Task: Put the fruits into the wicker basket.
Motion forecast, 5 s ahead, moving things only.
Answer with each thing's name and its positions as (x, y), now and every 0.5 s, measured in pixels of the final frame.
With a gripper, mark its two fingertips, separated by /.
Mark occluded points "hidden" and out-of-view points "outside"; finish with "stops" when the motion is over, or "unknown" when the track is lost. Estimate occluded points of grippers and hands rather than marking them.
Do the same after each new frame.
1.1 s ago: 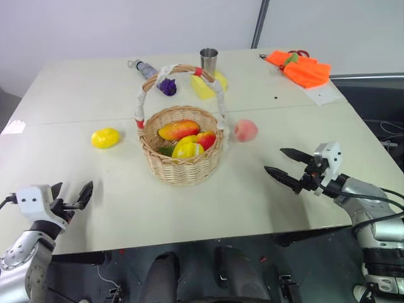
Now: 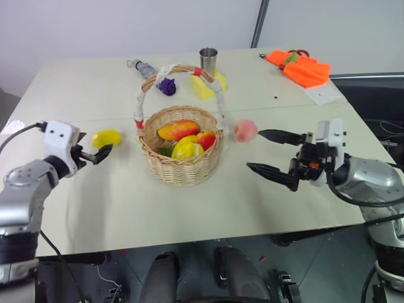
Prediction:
yellow lemon: (106, 138) (104, 136) (102, 134) (132, 137) (163, 145) stops
pink peach: (247, 130) (247, 130) (247, 130) (247, 130) (247, 130) (248, 130) (249, 131) (241, 130) (222, 127) (202, 124) (190, 130)
left gripper: (86, 133)/(112, 145) (92, 130)/(115, 142) (92, 130)/(112, 141) (130, 132)/(148, 149) (173, 138)/(189, 162) (170, 142)/(185, 167) (170, 137)/(186, 164) (165, 135)/(182, 161) (153, 136)/(171, 159) (142, 136)/(161, 157) (140, 137)/(158, 157)
right gripper: (246, 163)/(258, 133) (231, 176)/(239, 139) (225, 182)/(232, 143) (230, 161)/(243, 130) (234, 133)/(254, 116) (237, 130)/(258, 115) (240, 131)/(260, 117) (234, 130)/(252, 117) (213, 131)/(232, 114) (193, 132)/(211, 112) (187, 133)/(205, 111)

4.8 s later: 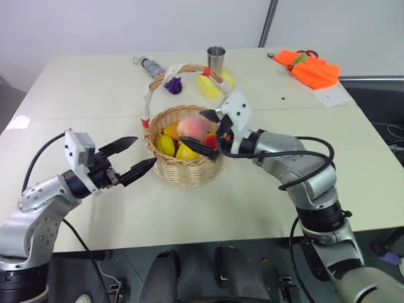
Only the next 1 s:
pink peach: (193, 129) (186, 130) (179, 131)
right gripper: (179, 138)/(199, 112) (199, 125)/(213, 109) (218, 111)/(227, 106)

